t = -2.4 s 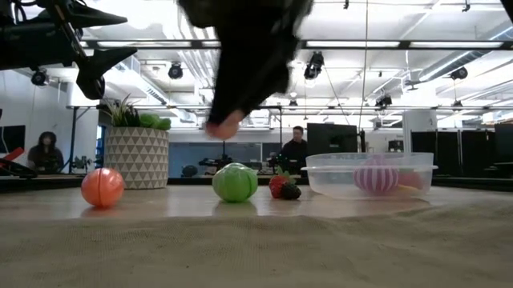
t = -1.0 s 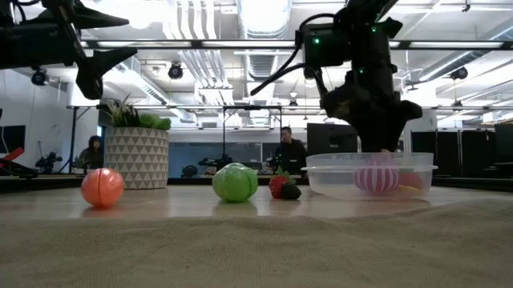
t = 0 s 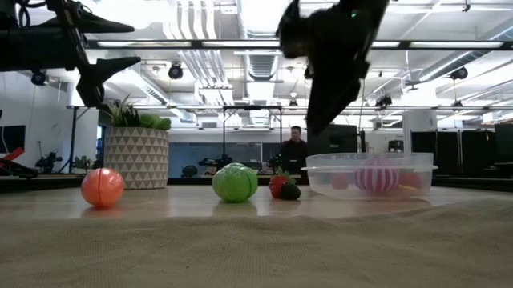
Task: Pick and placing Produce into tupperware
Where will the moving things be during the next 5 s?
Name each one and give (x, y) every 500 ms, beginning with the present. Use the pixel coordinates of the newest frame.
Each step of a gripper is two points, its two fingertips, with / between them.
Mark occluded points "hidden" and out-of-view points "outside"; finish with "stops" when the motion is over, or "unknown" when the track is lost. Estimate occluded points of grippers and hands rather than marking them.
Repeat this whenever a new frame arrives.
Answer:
dark toy blackberry: (290, 191) (290, 191) (290, 191) (290, 191) (290, 191) (291, 191) (293, 168) (307, 129) (361, 148) (383, 158) hidden
robot's left gripper: (139, 58)/(134, 32) (142, 64)/(137, 38) (142, 65)/(138, 39) (142, 65)/(138, 39) (143, 65)/(138, 40) (143, 66)/(139, 41) (144, 71)/(141, 46) stops
robot's right gripper: (309, 127)/(314, 134) (279, 166)/(284, 166) (283, 167)/(288, 166) (289, 179)/(295, 177) (287, 195)/(294, 192) (289, 195)/(292, 193) (287, 185)/(290, 185) (312, 123)/(317, 124) (382, 167)/(386, 164) (344, 145)/(352, 142) (303, 142)/(294, 139)

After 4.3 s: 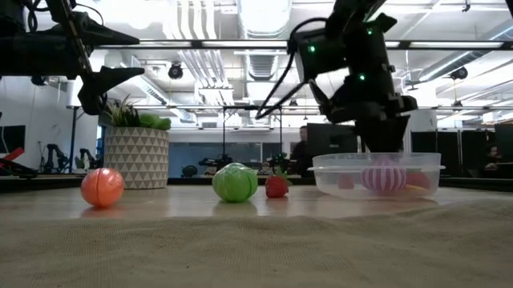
red toy strawberry: (277, 186) (277, 186) (277, 186) (277, 186) (277, 186) (275, 186) (273, 186) (265, 185) (262, 185) stops
robot's right gripper: (384, 168)/(392, 164) (316, 130)/(310, 129) (288, 156)/(276, 153) (275, 168)/(263, 163) (285, 183)/(270, 176) (280, 186)/(269, 179) (279, 189)/(272, 185) (272, 185)/(267, 183) (273, 189)/(266, 183) (265, 190)/(258, 185) (267, 196)/(261, 191)

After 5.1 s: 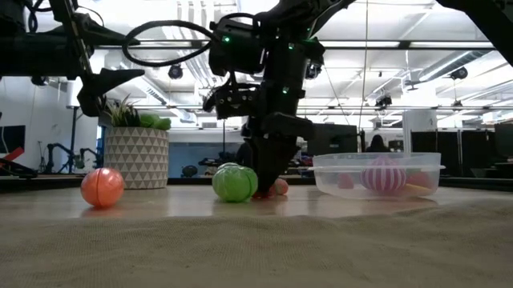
pink toy fruit: (345, 181) (345, 181) (345, 181) (360, 180) (381, 180) stops
red toy strawberry: (261, 186) (278, 170) (296, 154) (324, 137) (376, 136) (430, 162) (451, 177) stops
clear plastic container: (378, 175) (378, 175) (378, 175) (395, 176) (421, 176) stops
purple striped toy onion: (384, 177) (384, 177) (384, 177) (397, 177) (416, 177) stops
robot's left gripper: (144, 71)/(141, 45) (144, 71)/(141, 45) (144, 71)/(141, 45) (144, 70)/(141, 45) (144, 71)/(141, 46) (145, 72)/(141, 47) (145, 74)/(142, 48) (145, 74)/(142, 48) (146, 79)/(144, 54) (147, 84)/(146, 59) (147, 84)/(146, 59)
robot's right gripper: (261, 194)/(256, 189) (263, 193)/(260, 190) (266, 148)/(266, 148) (337, 154)/(339, 153) (375, 128)/(381, 128) (406, 161)/(415, 156) (312, 132)/(322, 134) (282, 169)/(289, 168) (278, 179)/(281, 176) (275, 182)/(279, 179) (275, 195)/(280, 192)

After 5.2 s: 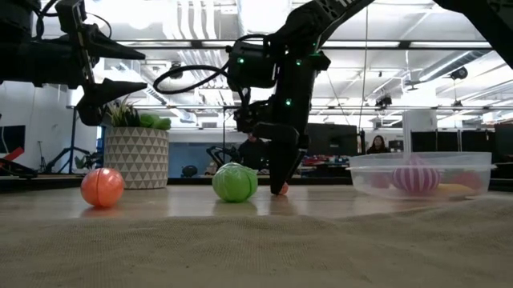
small toy peach: (280, 186) (286, 162) (365, 142) (393, 158) (388, 168) (379, 174) (370, 180) stops
robot's left gripper: (147, 84)/(146, 59) (147, 84)/(146, 59) (147, 83)/(146, 58) (147, 80)/(145, 54) (147, 79)/(145, 54) (146, 70)/(142, 44) (141, 60)/(136, 34) (142, 64)/(137, 38) (143, 66)/(138, 40) (143, 70)/(139, 45) (143, 70)/(140, 45)
robot's right gripper: (276, 194)/(280, 191) (283, 180)/(285, 180) (360, 135)/(364, 135) (394, 155)/(400, 152) (309, 124)/(321, 130) (248, 141)/(266, 147) (226, 158)/(248, 161) (223, 166)/(245, 167) (224, 169)/(246, 170) (238, 171)/(252, 169) (217, 182)/(243, 185)

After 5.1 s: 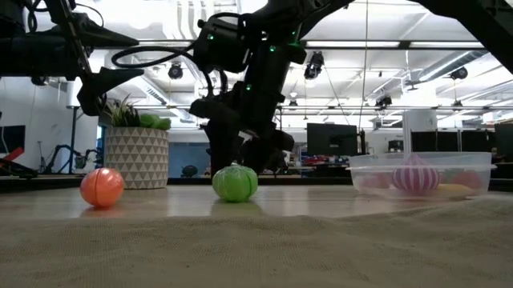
pink toy fruit: (382, 180) (382, 180) (382, 180) (382, 180) (382, 180) (370, 182) (379, 185) stops
dark green toy vegetable: (233, 178) hidden (250, 138) (344, 114) (386, 139) (390, 174) stops
robot's right gripper: (217, 184)/(243, 186) (219, 195)/(243, 195) (221, 166)/(241, 170) (333, 129)/(346, 124) (374, 155)/(396, 150) (362, 149)/(387, 144) (290, 122)/(317, 131) (242, 158)/(267, 156) (223, 178)/(253, 174) (224, 191)/(256, 187) (221, 190)/(257, 189)

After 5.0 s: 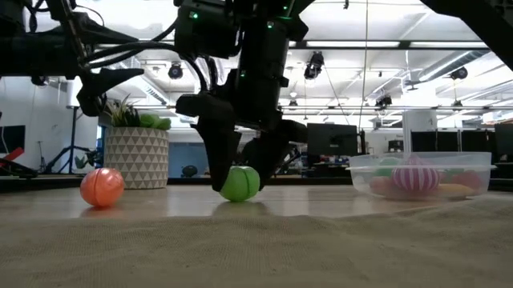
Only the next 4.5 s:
light green toy cabbage: (238, 184) (246, 184) (251, 184) (254, 184) (277, 142) (366, 110) (424, 113) (426, 170) stops
robot's left gripper: (144, 70)/(140, 44) (143, 70)/(140, 43) (143, 70)/(140, 43) (144, 71)/(140, 43) (144, 70)/(140, 43) (143, 71)/(140, 43) (143, 70)/(138, 42) (143, 71)/(138, 43) (144, 72)/(139, 44) (141, 56)/(134, 27)
robot's right gripper: (221, 190)/(257, 189) (210, 188)/(246, 187) (231, 205)/(267, 200) (239, 205)/(267, 201) (259, 160)/(281, 158) (359, 127)/(371, 119) (408, 130)/(432, 127) (411, 153)/(439, 146) (284, 141)/(315, 151) (186, 156)/(223, 166)

